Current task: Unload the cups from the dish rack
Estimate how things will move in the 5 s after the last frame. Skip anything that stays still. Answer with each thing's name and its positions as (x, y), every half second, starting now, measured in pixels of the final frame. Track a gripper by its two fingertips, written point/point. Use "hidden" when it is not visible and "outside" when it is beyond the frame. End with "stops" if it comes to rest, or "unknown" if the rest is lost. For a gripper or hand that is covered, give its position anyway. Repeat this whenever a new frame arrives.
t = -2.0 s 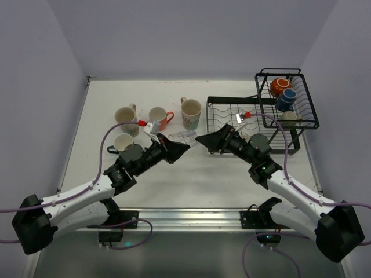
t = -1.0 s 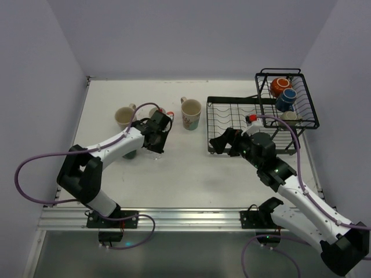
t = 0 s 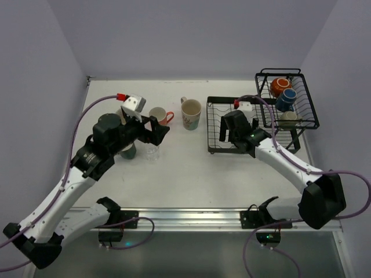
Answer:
small speckled beige cup: hidden (243, 141) (242, 141) (236, 141) (235, 141) (234, 141) (225, 134) (209, 138) (204, 143) (199, 142) (181, 142)
robot's left gripper: (150, 119)/(169, 127) (149, 131)/(165, 143) (151, 134)/(167, 148) (151, 134)/(167, 148) (151, 135)/(167, 148) (152, 135)/(168, 147) (163, 137)/(176, 148) (186, 143)/(194, 150) (202, 149)/(206, 153) (204, 149)/(204, 149) (185, 148)/(185, 148)
robot's right gripper: (226, 134)/(247, 135) (231, 137)/(251, 138) (229, 138)/(249, 141) (215, 132)/(233, 135) (227, 135)/(247, 139) (229, 137)/(242, 140) (223, 127)/(237, 131) (205, 135)/(212, 137) (202, 144)/(206, 144) (200, 143)/(202, 143) (205, 142)/(215, 144)

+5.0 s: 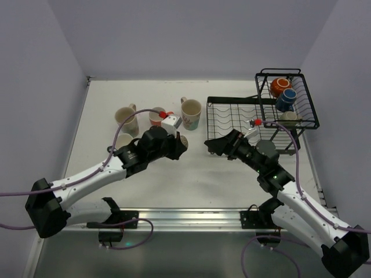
small speckled beige cup: (181, 142) hidden (172, 148) stops
robot's left gripper: (185, 148)/(185, 148) (182, 152)/(183, 153) (175, 151)/(178, 153) (170, 135)/(183, 141) (151, 136)/(165, 145) (158, 145)/(170, 155) (156, 144)/(169, 155) (157, 144)/(169, 155) (156, 144)/(169, 155) (156, 144)/(169, 155) (160, 148)/(172, 160)
robot's right gripper: (205, 142)/(215, 144) (213, 144)/(227, 146) (216, 144)/(231, 146) (239, 120)/(245, 120) (286, 98)/(294, 101) (281, 105)/(301, 114) (281, 105)/(303, 115) (284, 105)/(305, 116) (285, 106)/(304, 115) (286, 110)/(299, 115) (285, 110)/(301, 117)

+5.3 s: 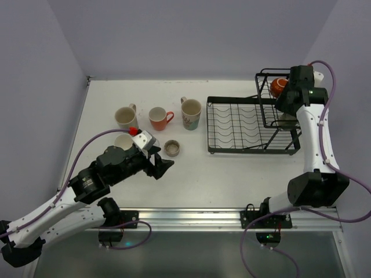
small grey-green mug: (288, 120) (287, 119) (286, 119) (285, 118) (285, 118) (287, 116) (286, 114) (285, 110) hidden (254, 114) (248, 120)
robot's left gripper: (161, 149)/(173, 161) (160, 148)/(173, 160) (160, 148)/(173, 160) (160, 148)/(173, 160) (160, 148)/(173, 160) (160, 148)/(173, 160) (160, 148)/(173, 160) (162, 149)/(175, 161) (174, 145)/(184, 156) (225, 132)/(233, 142) (241, 127)/(249, 138)
robot's right gripper: (284, 110)/(302, 117) (282, 110)/(300, 117) (283, 110)/(296, 116) (284, 108)/(294, 113) (278, 108)/(299, 117) (281, 109)/(299, 117) (280, 109)/(298, 116) (281, 106)/(300, 112) (270, 98)/(289, 105) (253, 108)/(268, 114) (240, 122)/(251, 126)

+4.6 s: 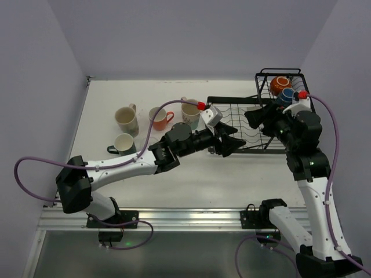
small grey-green mug: (254, 114) (245, 122) (242, 124) (204, 139) hidden (152, 177) stops
robot's left gripper: (237, 130)/(245, 141) (242, 127)/(250, 138) (246, 131)/(248, 132) (208, 145)/(209, 146) (165, 171)/(167, 171) (158, 179)/(159, 179) (154, 169)/(170, 172) (163, 138)/(180, 148) (156, 141)/(172, 154) stops
robot's right gripper: (248, 112)/(262, 117) (239, 122)/(250, 125) (236, 125)/(244, 128) (233, 125)/(243, 128) (231, 130)/(243, 131) (231, 135)/(244, 135) (230, 135)/(243, 135) (248, 102)/(266, 106) (287, 85)/(309, 97) (280, 92)/(301, 101) (279, 95)/(294, 101)

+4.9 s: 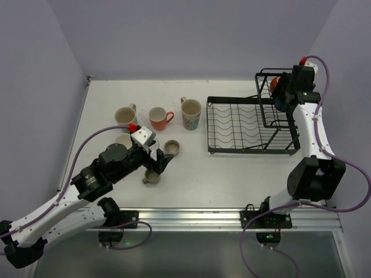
blue mug: (285, 100) (285, 97) (254, 109) (222, 129) (213, 136) (198, 136) hidden hidden (193, 145) stops
robot's left gripper: (156, 141)/(173, 155) (157, 142)/(174, 155) (166, 141)/(181, 152) (198, 135)/(208, 144) (210, 140)/(215, 145) (203, 143)/(203, 143) (188, 146)/(189, 146) (197, 147)/(197, 147) (197, 150)/(197, 151) (191, 142)/(201, 150) (187, 119)/(203, 129)
robot's right gripper: (278, 95)/(294, 101) (281, 92)/(297, 98) (254, 98)/(269, 102) (211, 133)/(216, 133) (211, 133)/(214, 133) (203, 135)/(209, 135) (211, 131)/(224, 129) (231, 135)/(246, 131) (246, 136)/(262, 133) (242, 135)/(259, 132) (245, 125)/(262, 123)

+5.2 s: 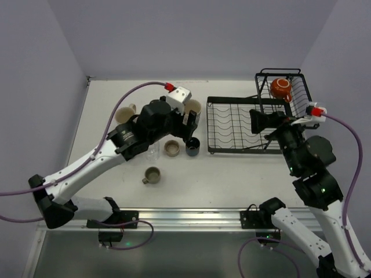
round dark orange mug: (281, 88) (281, 88) (281, 88) (281, 88) (281, 86) (277, 84) (243, 101) (207, 135) (201, 139) (193, 144) (187, 148)
robot's left gripper: (178, 116)/(196, 125) (154, 130)/(173, 143) (155, 141)/(173, 154) (156, 141)/(173, 154) (155, 140)/(173, 152) (158, 141)/(174, 153) (174, 138)/(188, 150) (190, 144)/(198, 151) (196, 143)/(201, 149) (199, 145)/(199, 146) (190, 161)/(190, 162)
robot's right gripper: (251, 109)/(272, 111) (276, 79)/(298, 90) (276, 81)/(297, 90) (271, 81)/(292, 89) (272, 82)/(291, 89) (276, 72)/(295, 80) (229, 99)/(242, 103) (205, 131)/(209, 132) (200, 137)/(202, 137) (194, 138)/(196, 138) (206, 130)/(214, 129)

